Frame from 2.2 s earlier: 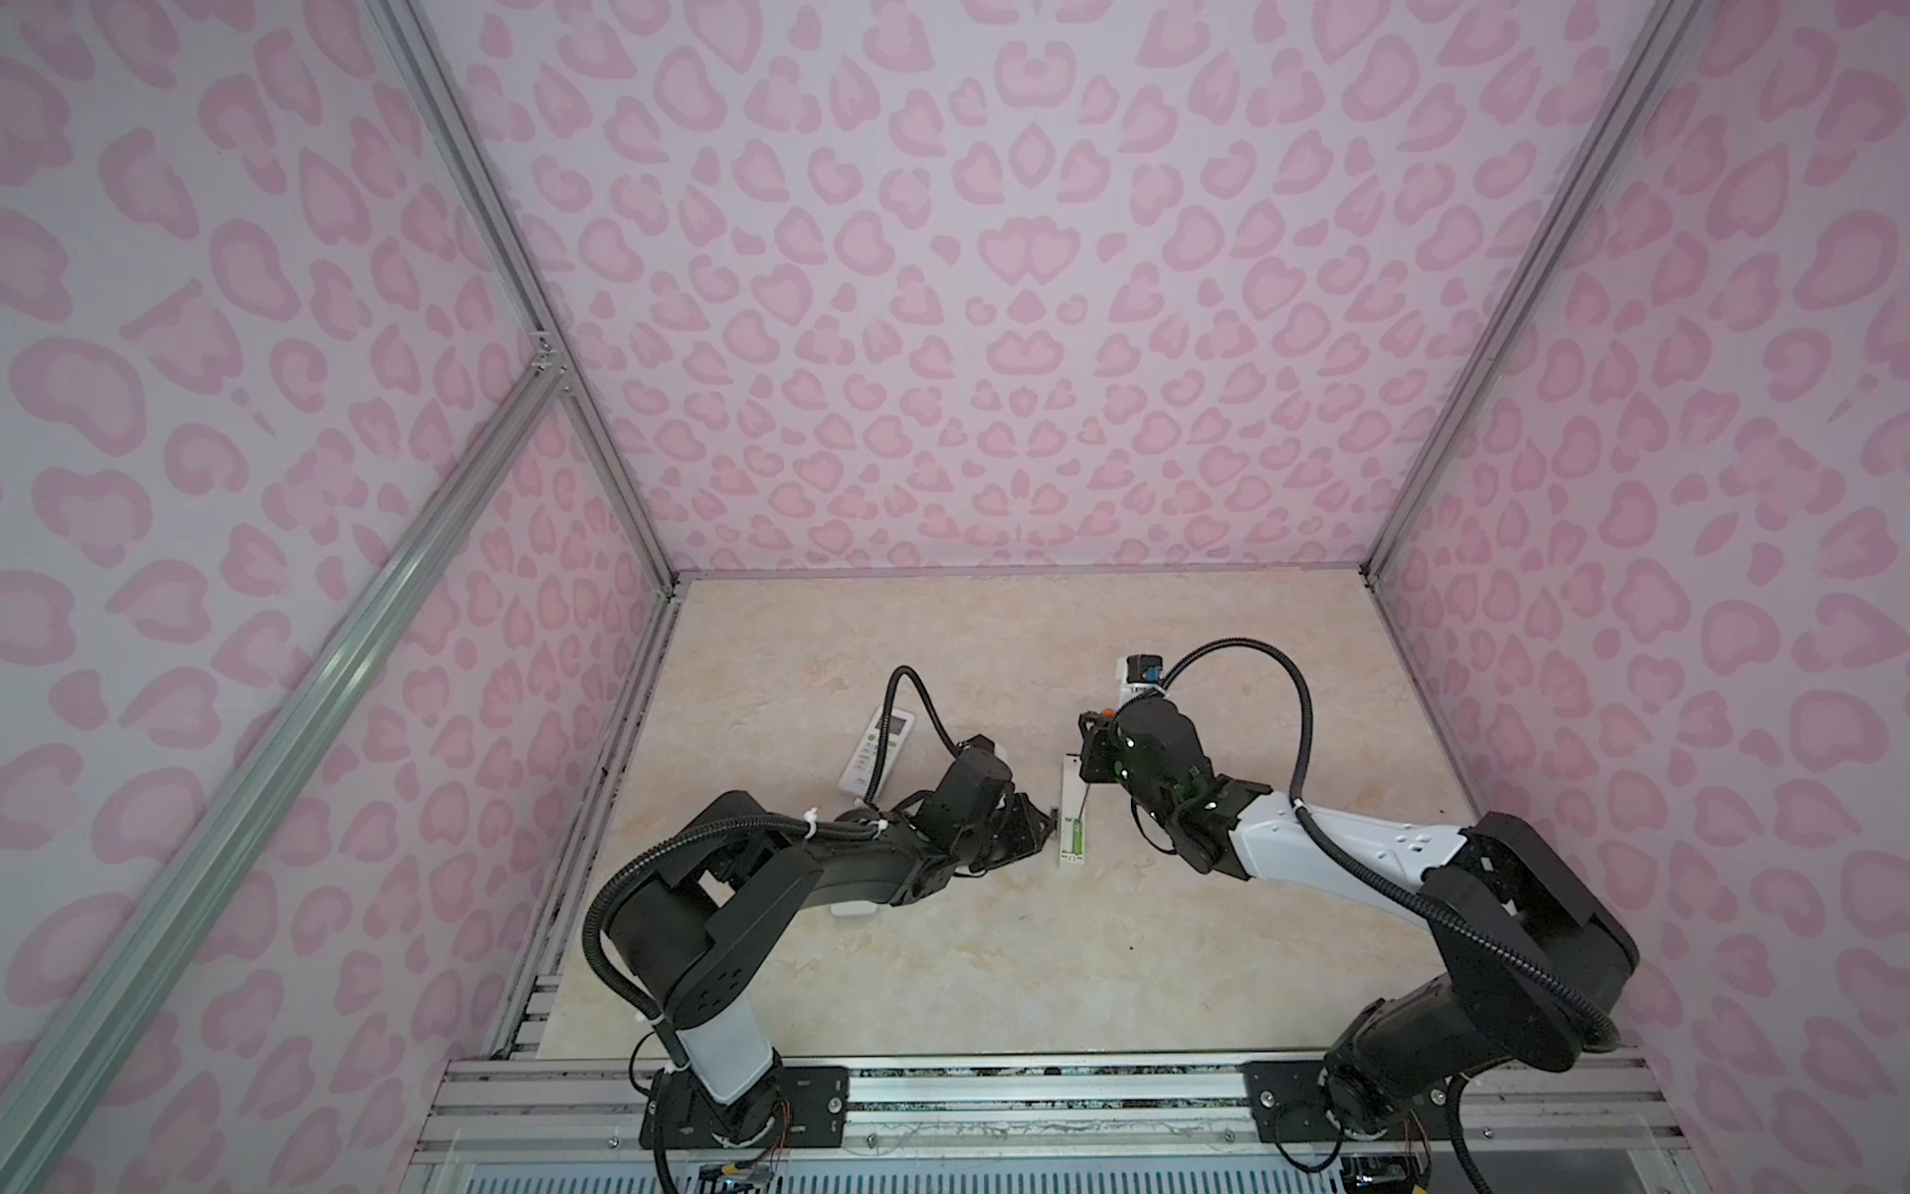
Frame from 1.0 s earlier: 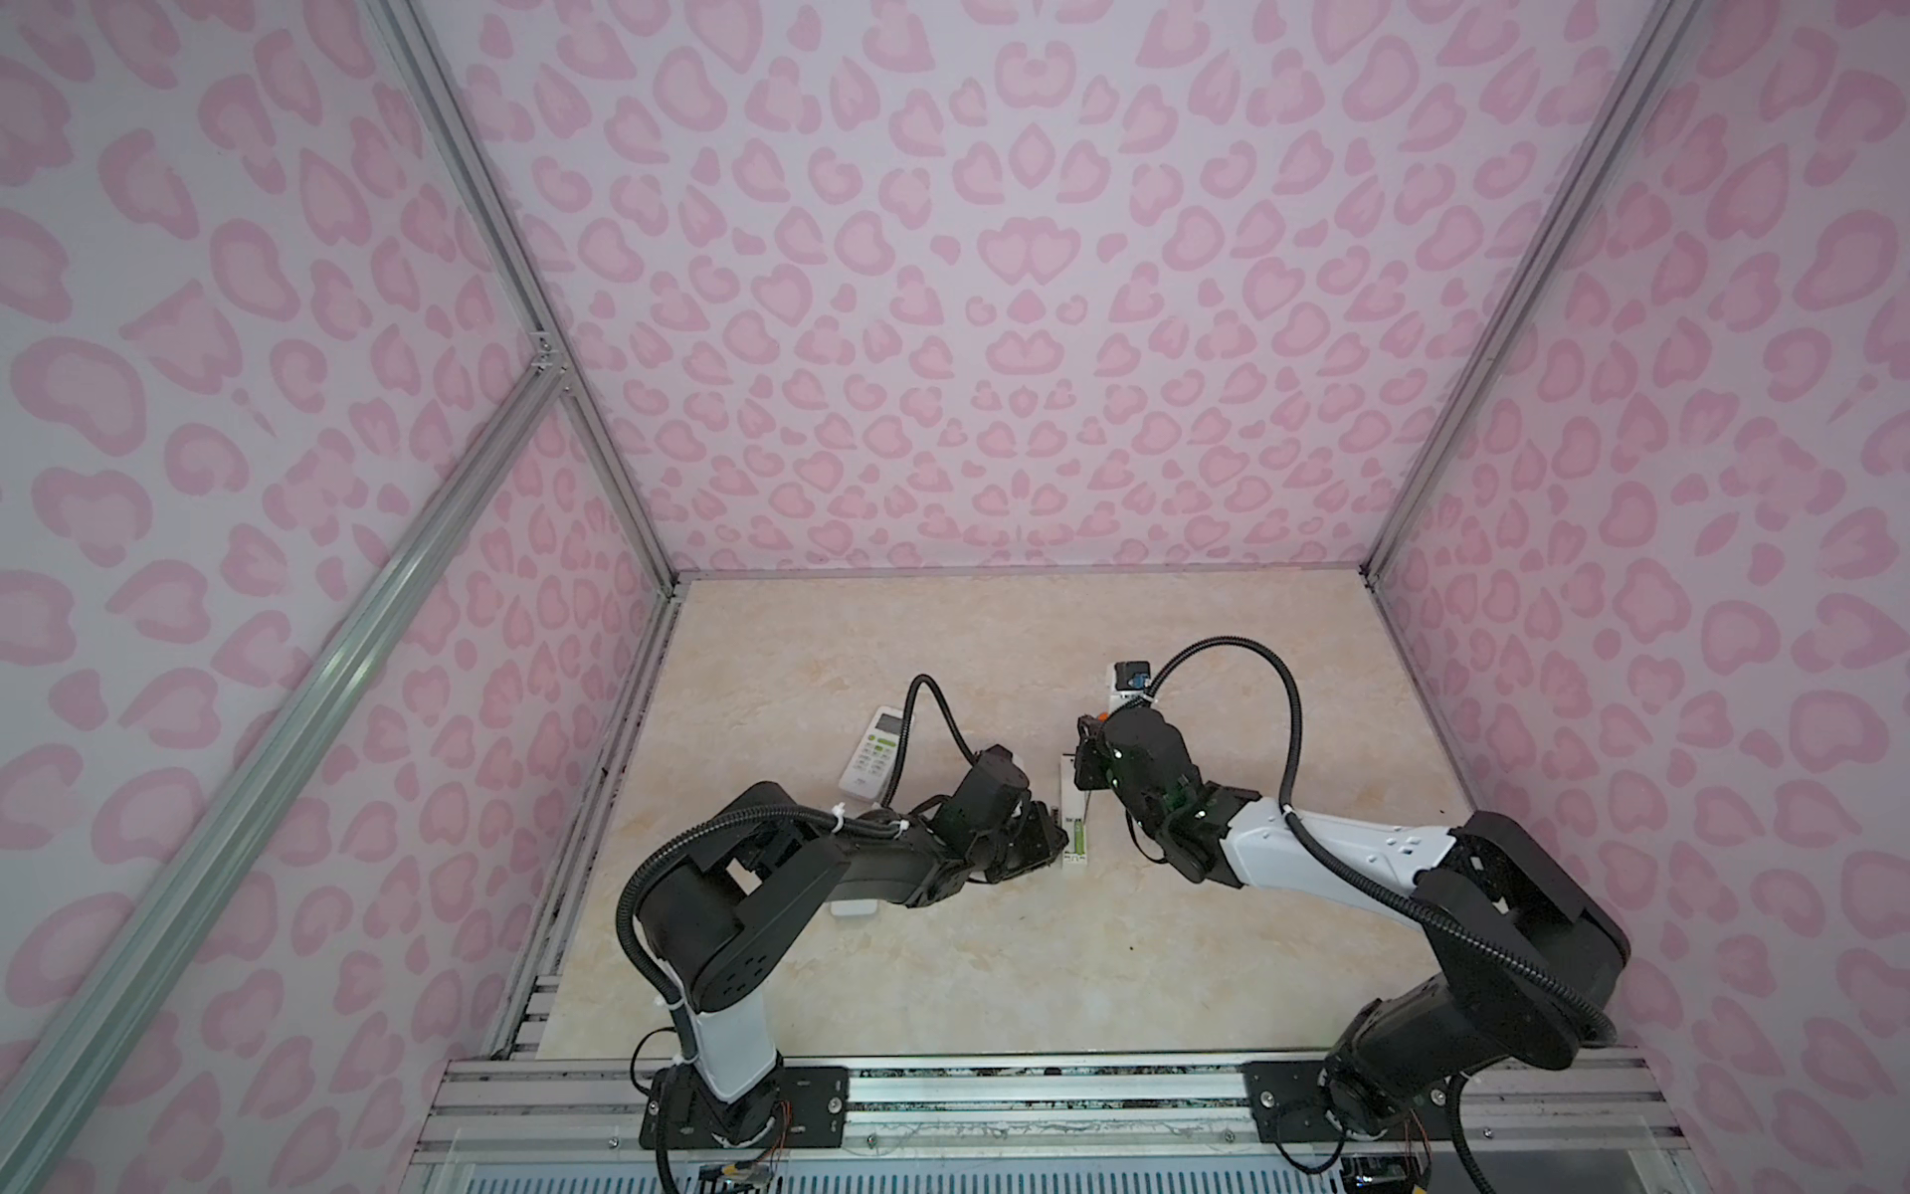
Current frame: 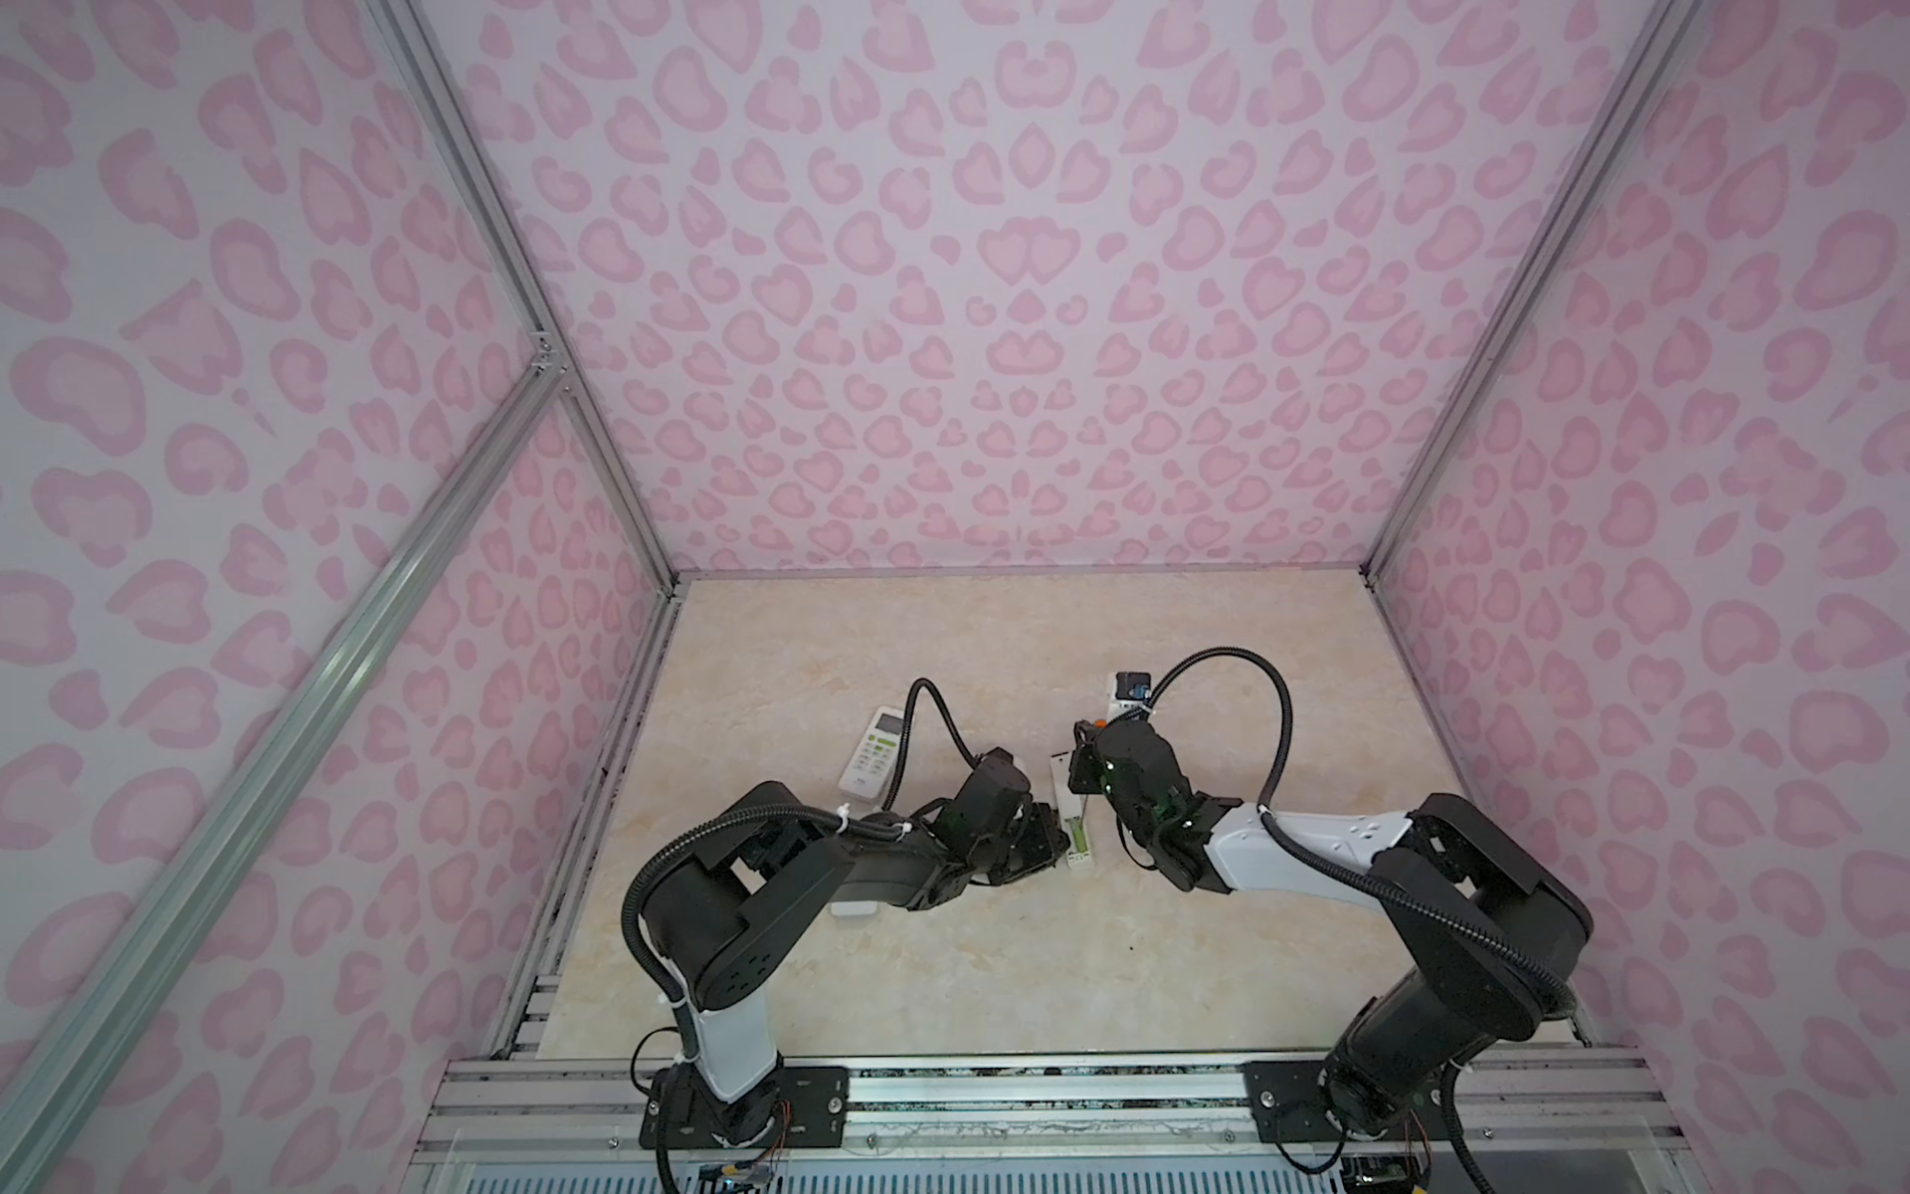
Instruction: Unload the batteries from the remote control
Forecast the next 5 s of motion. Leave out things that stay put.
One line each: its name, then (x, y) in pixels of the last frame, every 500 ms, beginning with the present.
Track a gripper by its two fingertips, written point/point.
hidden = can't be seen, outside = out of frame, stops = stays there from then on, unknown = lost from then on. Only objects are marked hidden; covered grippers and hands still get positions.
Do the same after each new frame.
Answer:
green battery: (1077, 836) hidden hidden hidden (1006, 854) (1006, 854) (1006, 854) (1006, 854) hidden (1006, 854) (1006, 854)
orange-handled screwdriver: (1086, 779) (1083, 785) (1117, 802) (1152, 819) (1179, 845) stops
wide white remote control: (854, 869) (854, 869) (854, 869) (854, 869) (854, 869) (854, 869) (854, 869) (863, 863) (874, 845) stops
small white battery cover: (854, 901) (854, 901) (854, 901) (854, 901) (854, 901) (854, 901) (854, 901) (865, 893) (883, 875) stops
robot's left gripper: (1067, 844)/(1070, 842) (1066, 845)/(1069, 844) (1050, 821)/(1066, 815) (914, 783)/(947, 776) (797, 852)/(861, 826) (822, 858)/(882, 842) (839, 849)/(880, 840) (846, 842)/(884, 830) (858, 819)/(894, 803) stops
robot's right gripper: (1077, 730)/(1090, 730) (1080, 732)/(1094, 732) (1101, 724)/(1113, 725) (1136, 701)/(1149, 703) (1152, 806)/(1165, 806) (1137, 810)/(1168, 805) (1125, 784)/(1155, 780) (1013, 800)/(1041, 796) (901, 843)/(925, 839) (881, 847)/(898, 844) (888, 841)/(893, 840)

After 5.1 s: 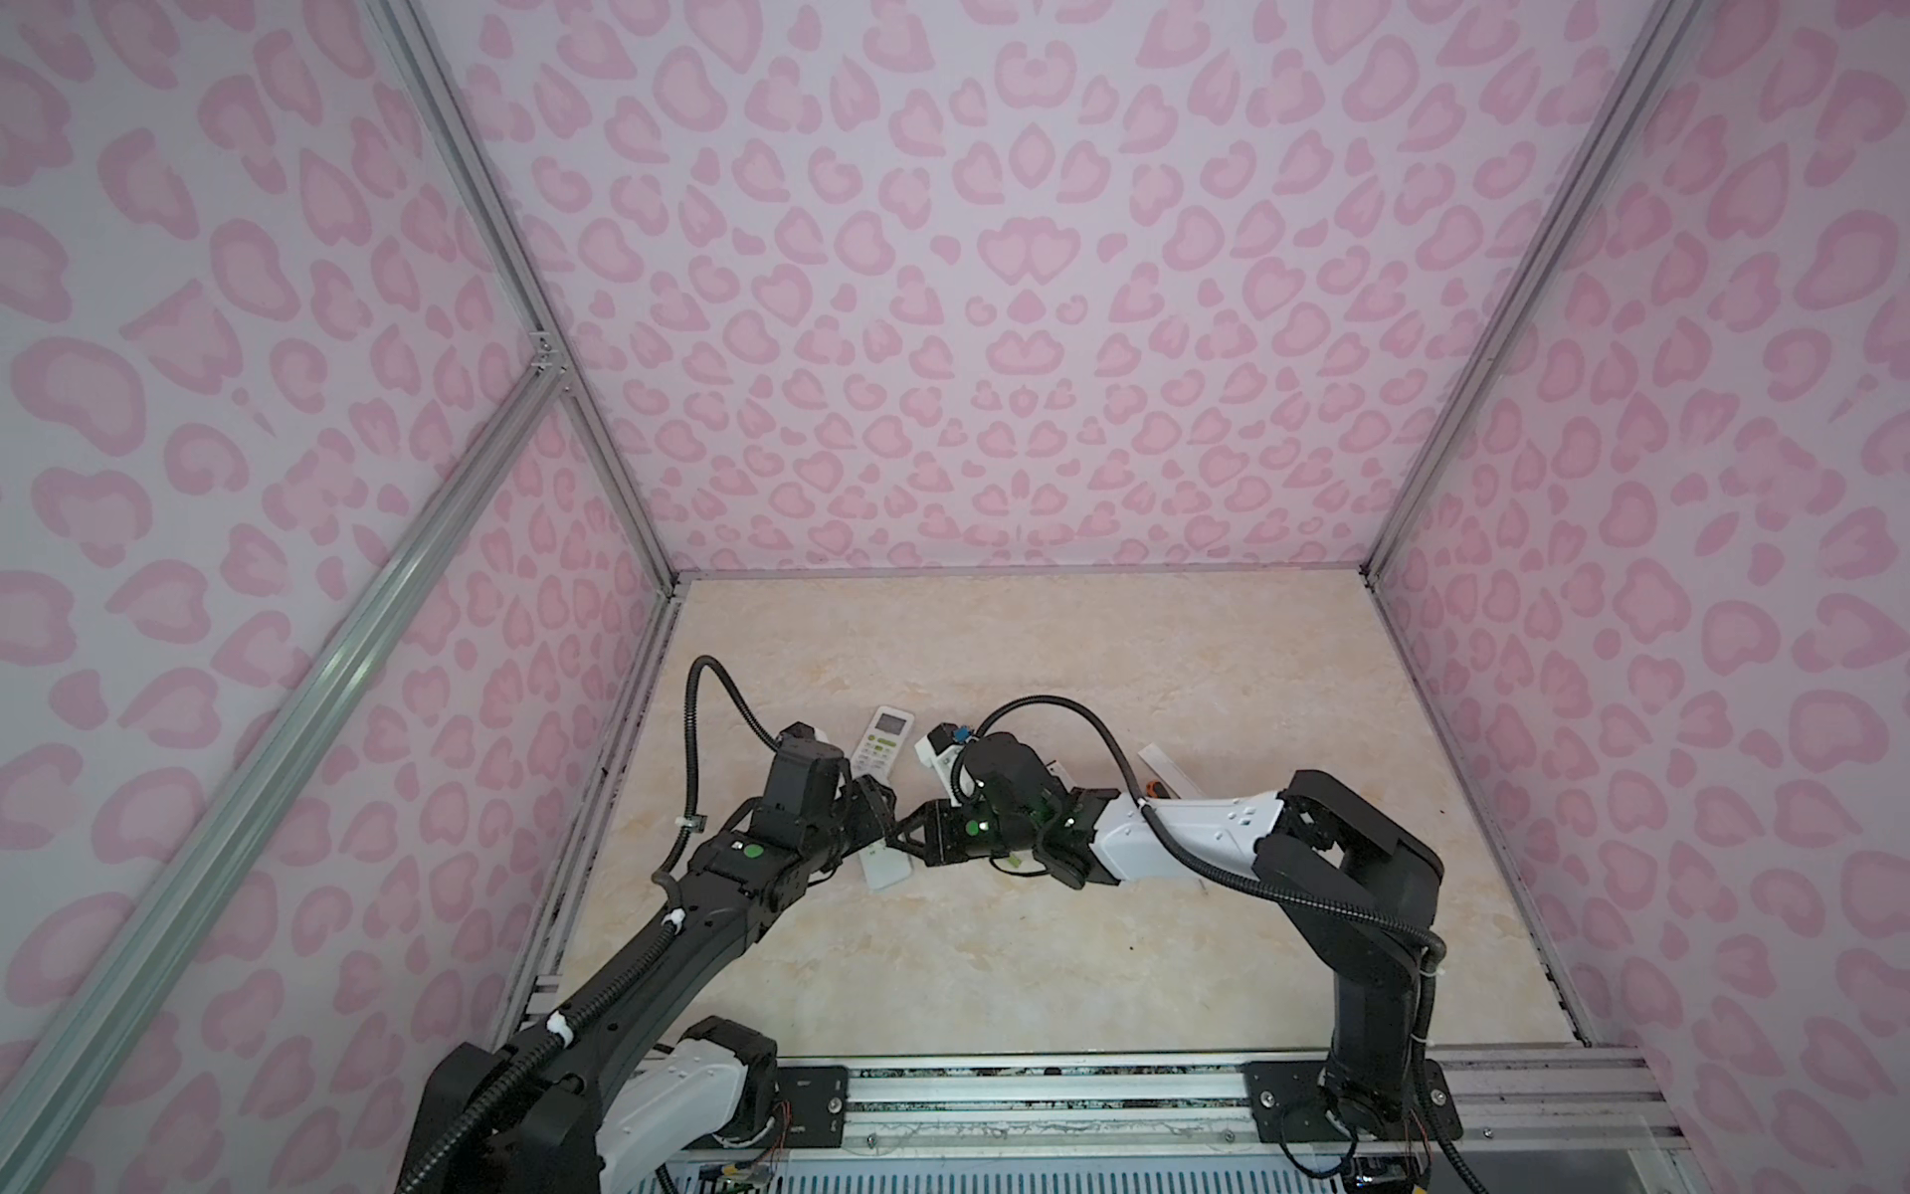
wide white remote control: (877, 839) (886, 820) (898, 802) (910, 810) (906, 812) (901, 809) (918, 790) stops
small white battery cover: (886, 869) hidden hidden hidden hidden (934, 827) (953, 806) (961, 802) stops
robot's left gripper: (856, 815)/(891, 796) (832, 786)/(873, 760) (864, 798)/(893, 762) (888, 788)/(892, 781) (873, 769)/(880, 760) (864, 773)/(871, 767) (889, 755)/(893, 748) stops
robot's right gripper: (889, 840)/(893, 839) (912, 823)/(918, 819) (933, 839)/(939, 832) (934, 837)/(940, 828) (933, 825)/(970, 789) (969, 800)/(1006, 798) (954, 801)/(973, 810) (967, 799)/(979, 807) stops

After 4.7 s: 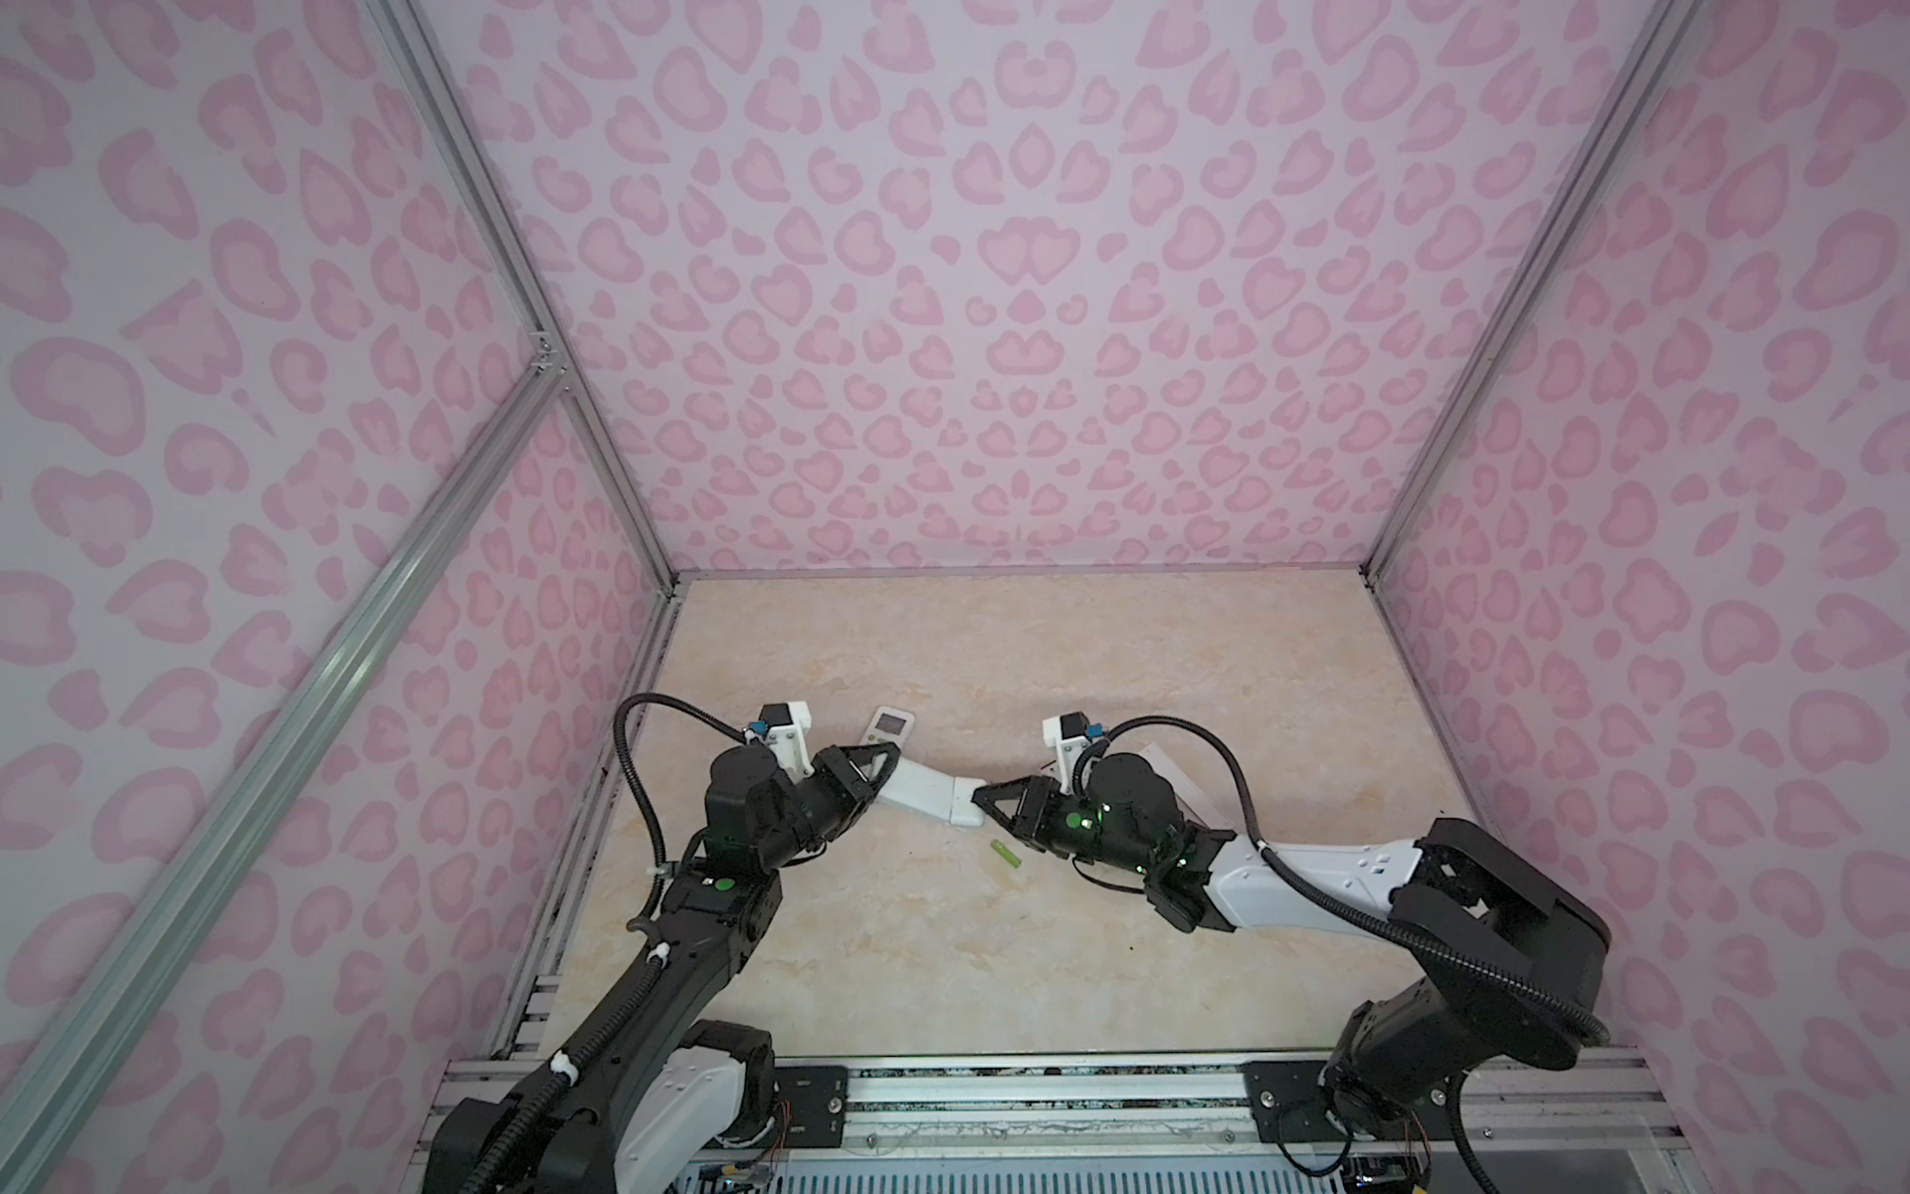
wide white remote control: (925, 788) (925, 791) (928, 800) (928, 817) (930, 835) (935, 855) stops
small white battery cover: (970, 800) (973, 794) (985, 791) (1003, 788) (1016, 789) (1009, 809) stops
dark battery: hidden hidden (967, 818) (967, 836) (969, 858) (972, 879) stops
robot's left gripper: (893, 756)/(898, 750) (894, 760)/(899, 753) (899, 766)/(903, 759) (902, 773)/(906, 766) (905, 800)/(911, 793) (914, 822)/(920, 815) (922, 833)/(927, 826) (902, 839)/(917, 819) (893, 834)/(943, 809) (876, 805)/(938, 792) (899, 799)/(953, 792)
robot's right gripper: (975, 796)/(980, 800) (968, 787)/(971, 789) (975, 784)/(977, 786) (1003, 775)/(1004, 775) (1006, 785)/(1008, 785) (1003, 796)/(1021, 794) (1004, 834)/(1018, 830) (1079, 788)/(1101, 786) (1172, 765)/(1197, 766) (1166, 780)/(1198, 782) (1157, 786)/(1184, 786)

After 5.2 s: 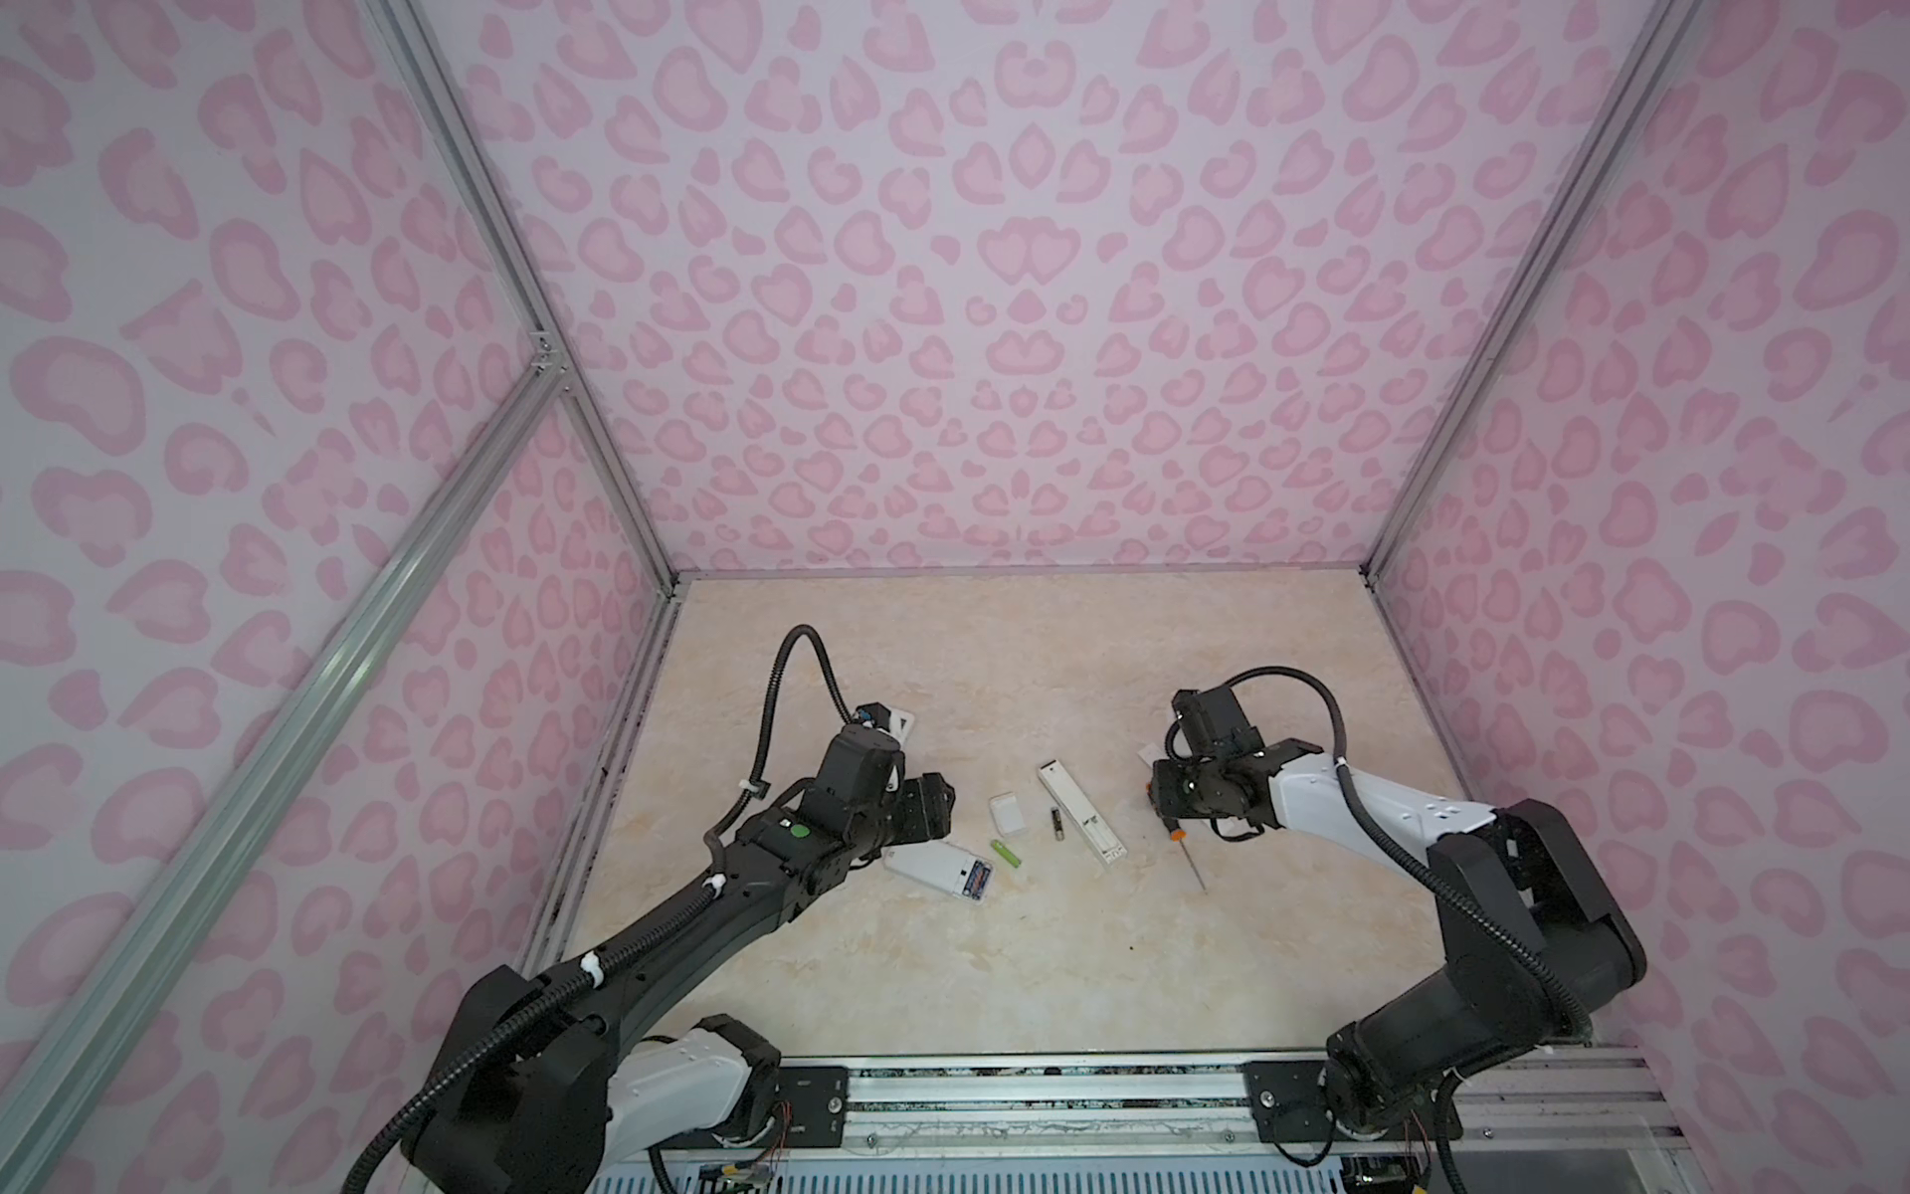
orange-handled screwdriver: (1179, 836) (1167, 836) (1164, 818) (1122, 779) (1075, 756) (1044, 743) (1035, 740) (1027, 737) (1030, 746) (1030, 752) (1063, 743)
robot's left gripper: (900, 801)/(953, 794) (919, 804)/(974, 803) (967, 787)/(1036, 808) (1023, 790)/(1077, 814) (1032, 791)/(1057, 801) (1037, 788)/(1060, 799) (1062, 791)/(1063, 792) (1034, 790)/(1036, 790) (1021, 794)/(1022, 795) (1015, 802)/(1017, 804) (880, 848)/(920, 841)
robot's right gripper: (1152, 794)/(1180, 794) (1144, 802)/(1157, 801) (1144, 781)/(1155, 781) (1110, 738)/(1120, 738) (1067, 711)/(1073, 711) (1036, 703)/(1038, 701) (1039, 696)/(1040, 693) (1060, 672)/(1087, 669) (1019, 716)/(1050, 710) (1014, 718)/(1019, 718) (1055, 704)/(1066, 703)

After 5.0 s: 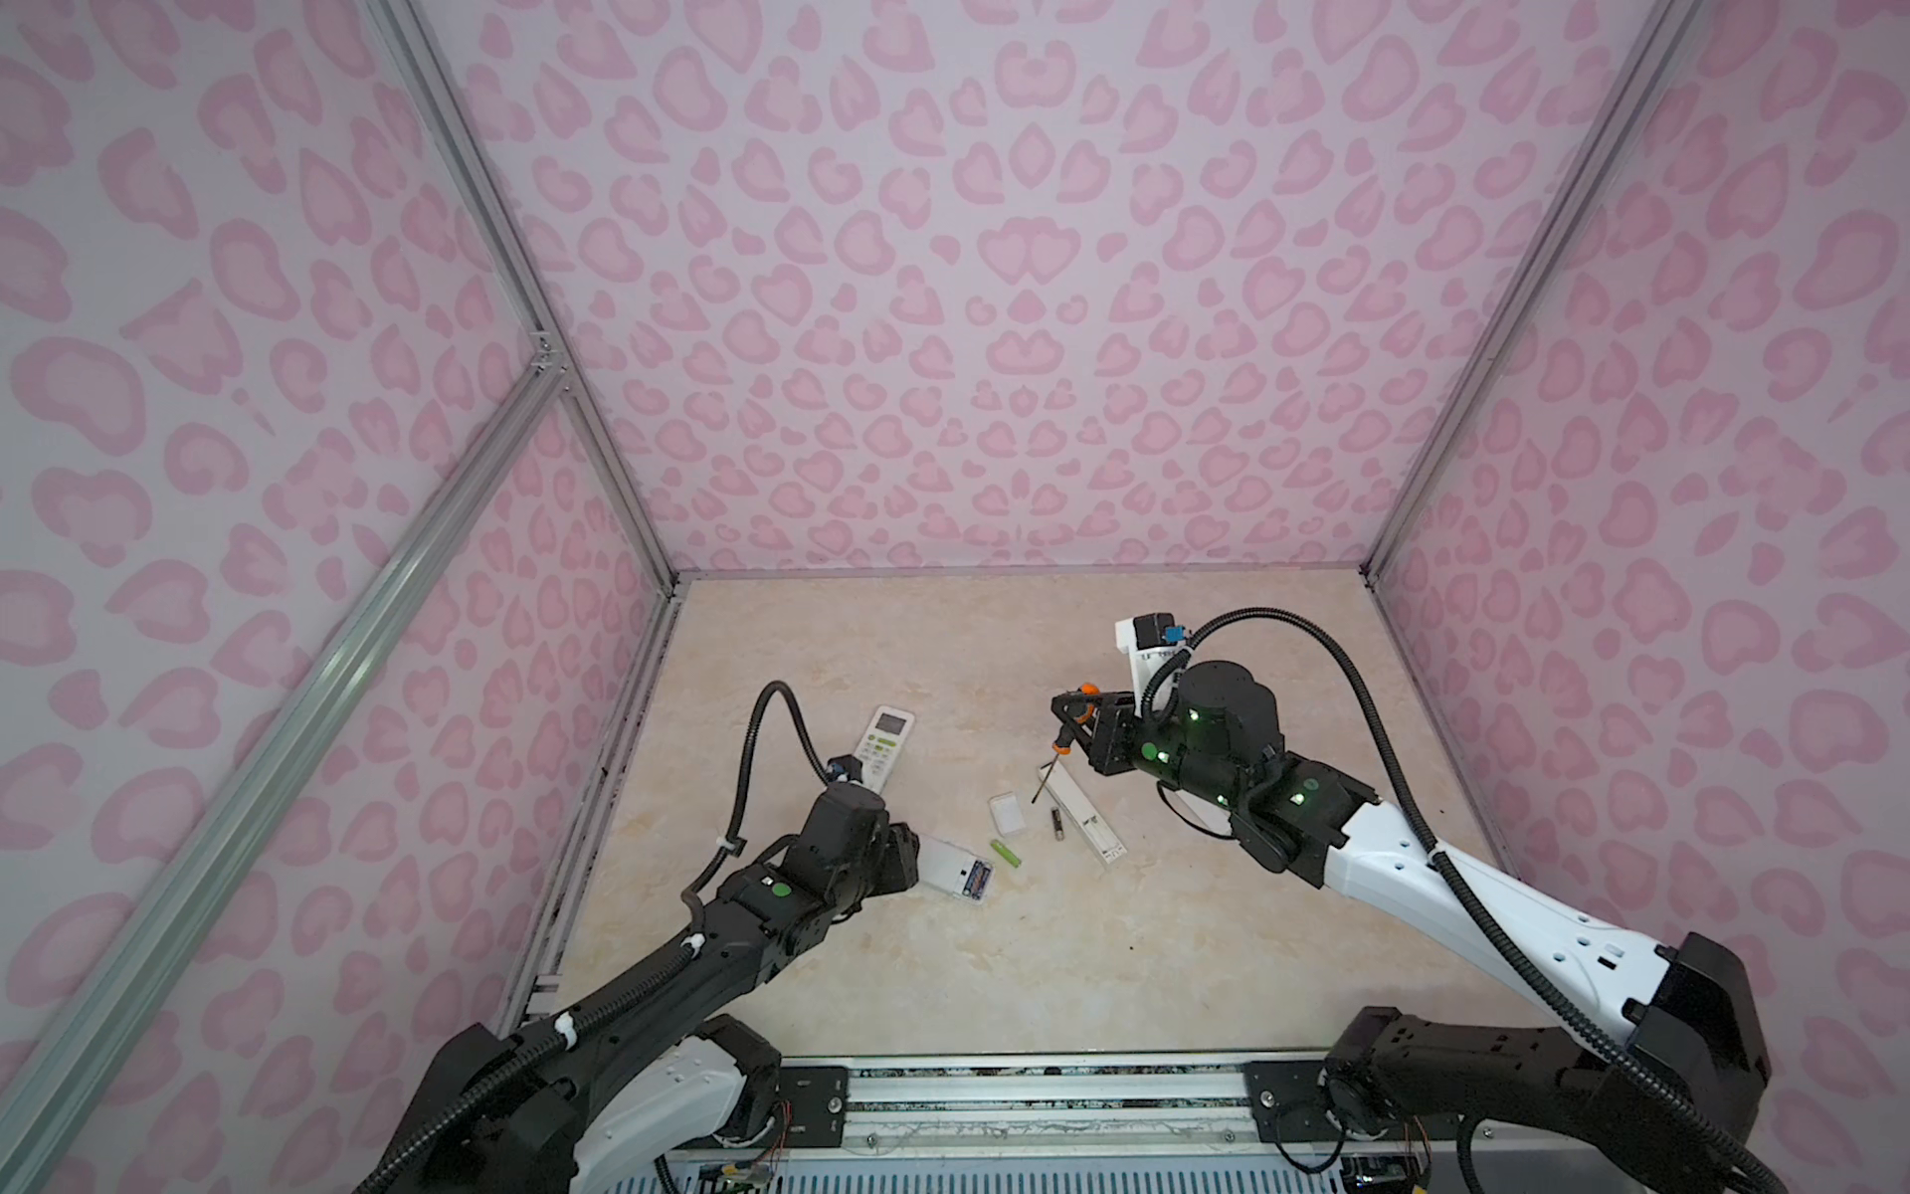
orange-handled screwdriver: (1063, 743) (1045, 773) (1018, 807) (988, 819) stops
wide white remote control: (940, 866) (948, 858) (961, 848) (961, 848) (965, 846) (982, 839) stops
robot's left gripper: (880, 848)/(920, 841) (923, 881)/(943, 869) (942, 851)/(963, 839) (937, 879)/(949, 872) (947, 865)/(960, 857) (964, 841)/(985, 831) (944, 854)/(965, 843) (958, 909)/(970, 903) (966, 904)/(976, 900) stops
robot's right gripper: (1055, 704)/(1066, 703) (1033, 737)/(1044, 736) (1001, 785)/(1012, 782) (968, 797)/(980, 791) (966, 795)/(978, 789) (968, 802)/(979, 796) (966, 796)/(975, 787) (967, 824)/(974, 813) stops

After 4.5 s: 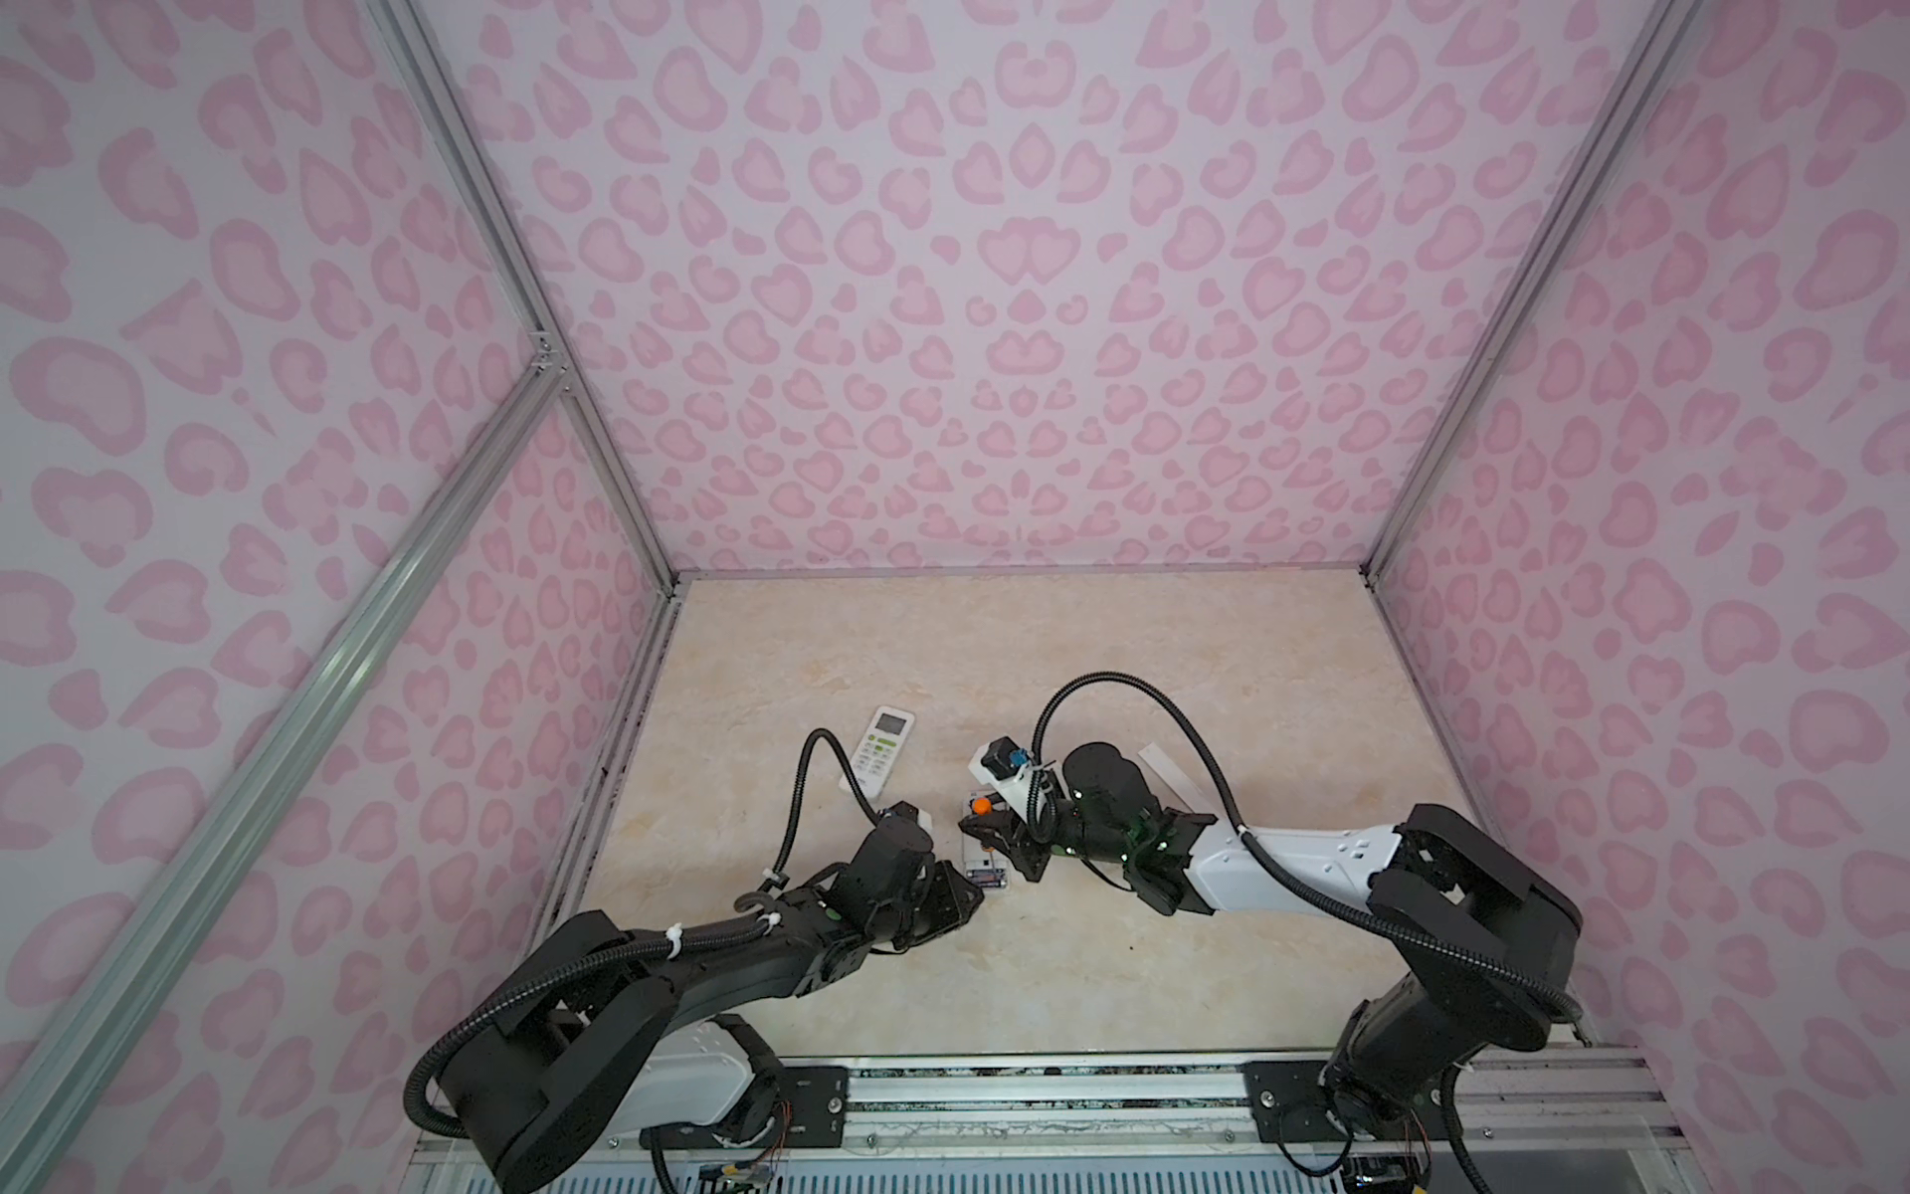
orange-handled screwdriver: (985, 833) (987, 828) (990, 824) (993, 820) (996, 816) (997, 815) (994, 812) (1000, 815) (1065, 848) (1131, 881) (1137, 904)
dark battery: (985, 878) (985, 878) (987, 877) (990, 876) (993, 875) (994, 875) (994, 875) (1009, 878) (1065, 919) (1122, 961) (1125, 976)
robot's right gripper: (964, 822)/(971, 810) (968, 813)/(975, 803) (976, 800)/(985, 792) (975, 795)/(983, 789) (976, 792)/(985, 786) (978, 790)/(987, 786) (974, 784)/(984, 780) (977, 792)/(987, 788) (974, 787)/(984, 783) (1103, 842)/(1115, 838) (1121, 859)/(1133, 858)

